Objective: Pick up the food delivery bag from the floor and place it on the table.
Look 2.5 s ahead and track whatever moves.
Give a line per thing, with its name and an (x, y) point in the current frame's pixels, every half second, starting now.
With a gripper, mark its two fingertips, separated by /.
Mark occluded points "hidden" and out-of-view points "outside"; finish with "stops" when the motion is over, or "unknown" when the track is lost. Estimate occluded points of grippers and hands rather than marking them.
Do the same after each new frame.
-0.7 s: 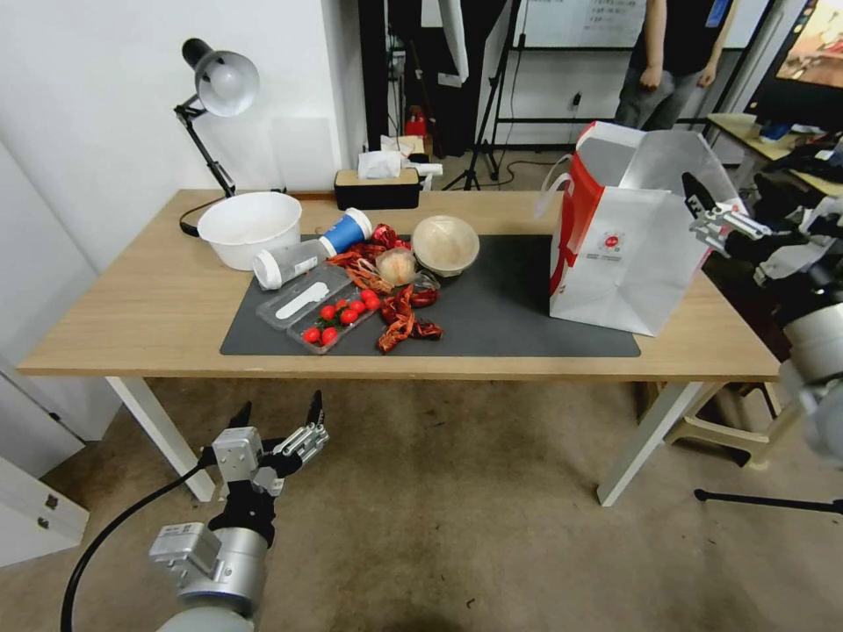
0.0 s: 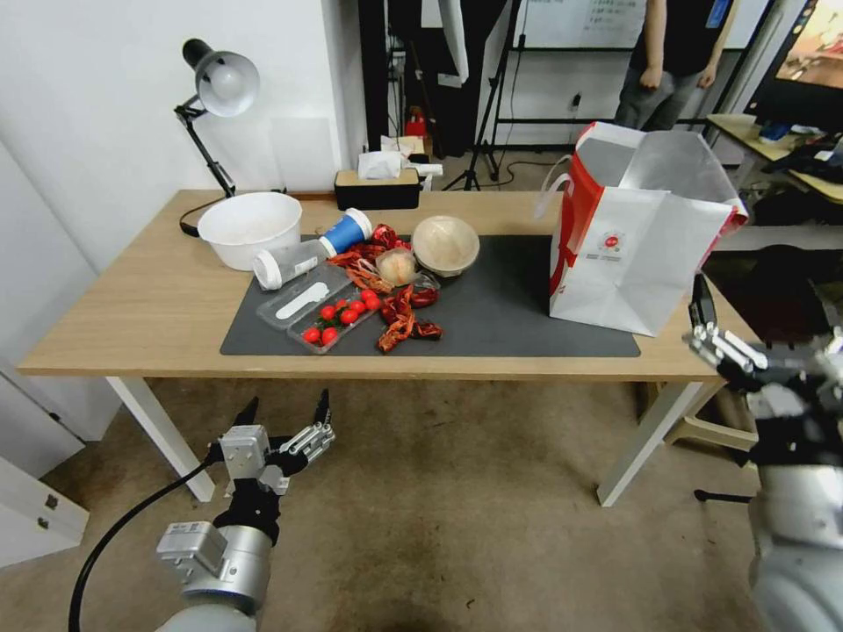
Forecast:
robot's right gripper: (800, 266)/(700, 264) (773, 356)/(675, 345) (684, 384)/(617, 378) (664, 391)/(603, 384) (656, 394)/(596, 388) (653, 397)/(594, 390)

